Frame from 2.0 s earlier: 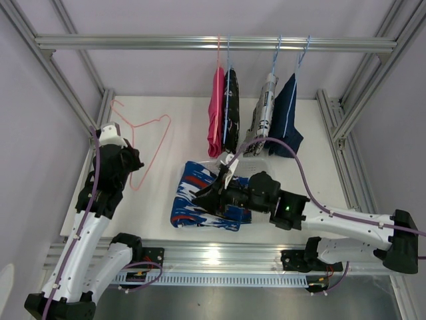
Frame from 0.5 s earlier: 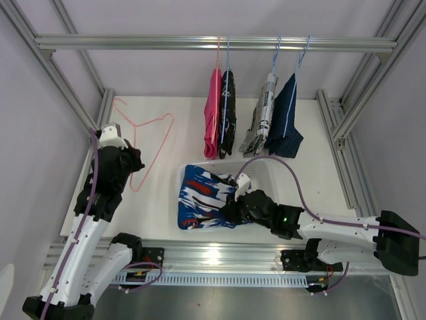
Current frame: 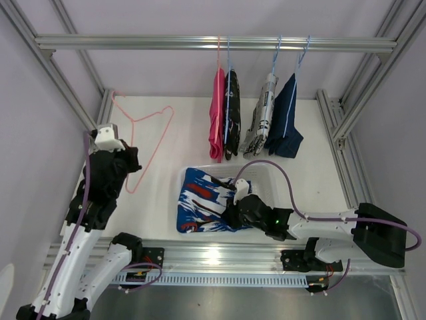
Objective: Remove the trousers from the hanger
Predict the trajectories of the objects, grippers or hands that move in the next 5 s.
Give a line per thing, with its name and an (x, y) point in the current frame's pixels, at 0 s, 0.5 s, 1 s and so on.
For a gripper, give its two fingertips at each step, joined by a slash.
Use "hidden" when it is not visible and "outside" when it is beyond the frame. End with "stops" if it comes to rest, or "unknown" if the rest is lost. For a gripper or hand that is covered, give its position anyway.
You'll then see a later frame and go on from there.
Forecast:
pink wire hanger: (143, 137) (126, 118) (125, 95) (131, 74) (132, 67) (138, 74) (136, 81) (136, 84) (137, 82) (138, 80) (141, 78)
robot's left gripper: (136, 148)/(136, 148) (114, 132)/(114, 132) (119, 110)/(119, 110) (128, 79)/(128, 79) (130, 80)/(130, 80) (136, 87)/(136, 87) (134, 93)/(134, 93) (134, 97)/(134, 97) (130, 101)/(137, 101) (122, 102)/(141, 102) (128, 103)/(140, 103)
robot's right gripper: (221, 215)/(222, 215) (221, 212)/(222, 212) (210, 208)/(211, 208) (206, 207)/(206, 207) (204, 208)/(204, 208) (204, 208)/(204, 208) stops

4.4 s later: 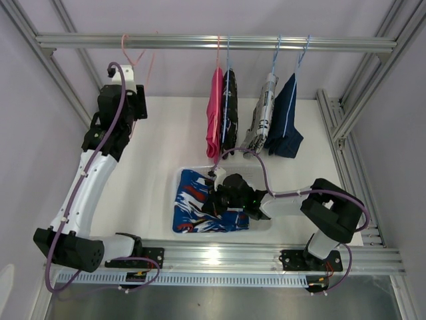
pink wire hanger: (138, 81) (140, 78) (142, 75) (137, 69) (140, 76) (143, 81) (142, 83) stops
robot's left gripper: (123, 102)/(141, 102) (124, 103)/(142, 102) (140, 104)/(140, 104) (135, 97)/(135, 97) (139, 100)/(139, 100) (138, 106)/(142, 106) (129, 107)/(146, 108) (107, 102)/(134, 102) (156, 97)/(178, 102) (198, 82)/(217, 83) (211, 80)/(231, 81)
robot's right gripper: (202, 209)/(202, 209) (201, 209)/(201, 209) (200, 209)/(200, 209) (199, 209)/(199, 209) (199, 209)/(199, 209) (198, 210)/(198, 210) (198, 212)/(198, 212) (196, 205)/(202, 201) (207, 199)/(215, 189) (243, 193)/(254, 177) (248, 193)/(261, 178)

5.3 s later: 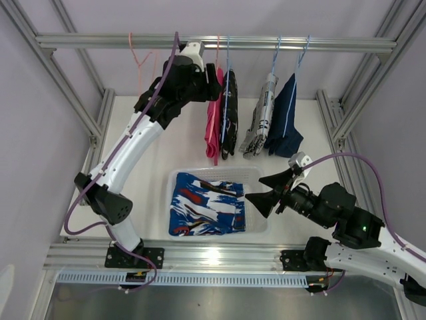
pink wire hanger: (215, 92) (212, 91) (211, 91) (205, 87) (190, 84) (162, 108) (145, 128) (149, 138) (151, 138) stops
pink trousers: (214, 115) (212, 114) (216, 113) (210, 111) (193, 107) (169, 122) (155, 139) (160, 149) (163, 149) stops
robot's left gripper: (205, 88)/(221, 88) (211, 87)/(218, 87) (224, 86)/(224, 86) (215, 84)/(215, 84) (198, 72)/(198, 72) (159, 81)/(159, 81) (143, 126)/(143, 126) (145, 131)/(145, 131) (148, 130)/(148, 130) (151, 131)/(151, 131) (153, 132)/(153, 132)
robot's right gripper: (245, 194)/(259, 179) (245, 194)/(258, 180) (245, 193)/(258, 179) (243, 193)/(257, 178) (241, 192)/(256, 178) (232, 192)/(248, 180) (205, 187)/(221, 175) (178, 191)/(195, 178) (155, 175)/(174, 165) (160, 160)/(179, 151) (158, 161)/(176, 153)

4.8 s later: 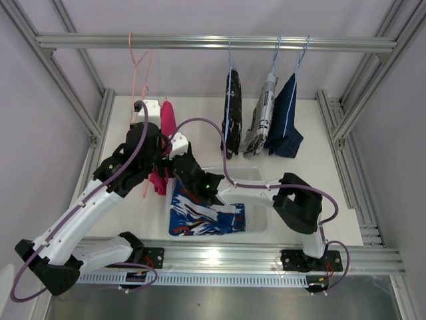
pink wire hanger: (152, 139) (154, 139) (155, 137) (156, 133) (158, 129) (162, 126) (166, 125) (162, 126) (157, 127) stops
pink trousers: (164, 149) (164, 148) (166, 148) (170, 147) (177, 142) (187, 131) (193, 128) (210, 144) (227, 160) (244, 172) (258, 182)
robot's left gripper: (151, 132)/(151, 132) (153, 132)/(153, 132) (153, 132)/(153, 132) (151, 128)/(151, 128) (149, 127)/(149, 127) (152, 126)/(152, 126) (157, 127)/(157, 127) (155, 128)/(155, 128) (144, 126)/(144, 126) (145, 126)/(145, 126) (148, 126)/(148, 126)
robot's right gripper: (158, 160)/(176, 152) (165, 156)/(167, 155) (165, 156)/(166, 155) (169, 144)/(170, 144) (177, 137)/(178, 137) (182, 122)/(183, 121) (184, 110)/(186, 109) (198, 110)/(199, 109) (228, 148)/(229, 147) (260, 164)/(261, 164) (268, 168)/(270, 168)

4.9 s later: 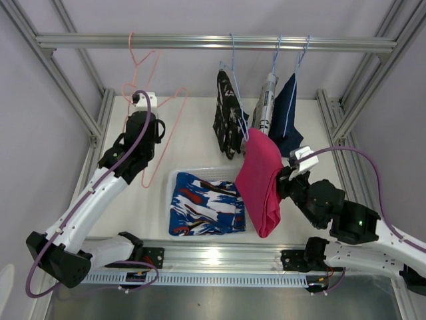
pink wire hanger: (157, 129) (160, 129) (158, 129) (160, 129) (162, 129) (163, 128) (164, 129) (164, 129) (164, 128) (164, 127) (172, 131)
pink trousers: (260, 181) (246, 189) (231, 193) (218, 194) stops
robot's left gripper: (148, 126)/(148, 126) (151, 127)/(151, 127) (150, 126)/(150, 126) (150, 125)/(150, 125) (154, 126)/(154, 126) (154, 124)/(154, 124) (155, 125)/(155, 125) (155, 126)/(155, 126) (153, 124)/(153, 124) (155, 124)/(155, 124) (158, 125)/(158, 125)
robot's right gripper: (270, 168)/(272, 167) (235, 177)/(236, 176) (209, 184)/(210, 183) (178, 206)/(192, 191) (189, 194)/(194, 188) (191, 212)/(196, 208) (190, 192)/(197, 187) (198, 198)/(204, 194) (198, 205)/(206, 200) (214, 211)/(223, 206) (197, 184)/(212, 178)

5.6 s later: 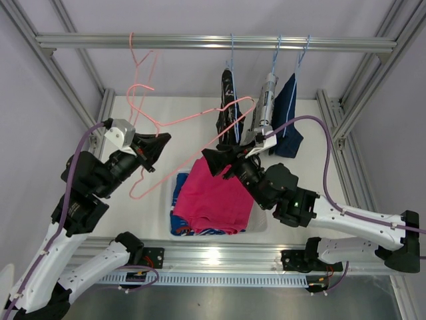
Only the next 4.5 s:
pink wire hanger: (182, 137) (183, 136) (181, 135) (182, 135) (183, 134) (185, 133) (186, 136) (191, 131) (200, 122) (202, 122)
robot's left gripper: (171, 134)/(171, 134) (170, 133)/(170, 133) (169, 133)/(169, 133) (171, 133)/(171, 133) (172, 135)/(172, 135) (173, 138)/(173, 138) (171, 145)/(171, 145) (176, 144)/(176, 144) (158, 140)/(161, 143) (155, 134)/(164, 141)
robot's right gripper: (203, 149)/(217, 145) (196, 156)/(208, 150) (196, 162)/(208, 154) (202, 151)/(213, 145) (208, 137)/(209, 136) (213, 132)/(213, 132) (209, 137)/(209, 137) (211, 127)/(211, 127) (217, 121)/(217, 121) (218, 120)/(218, 120)

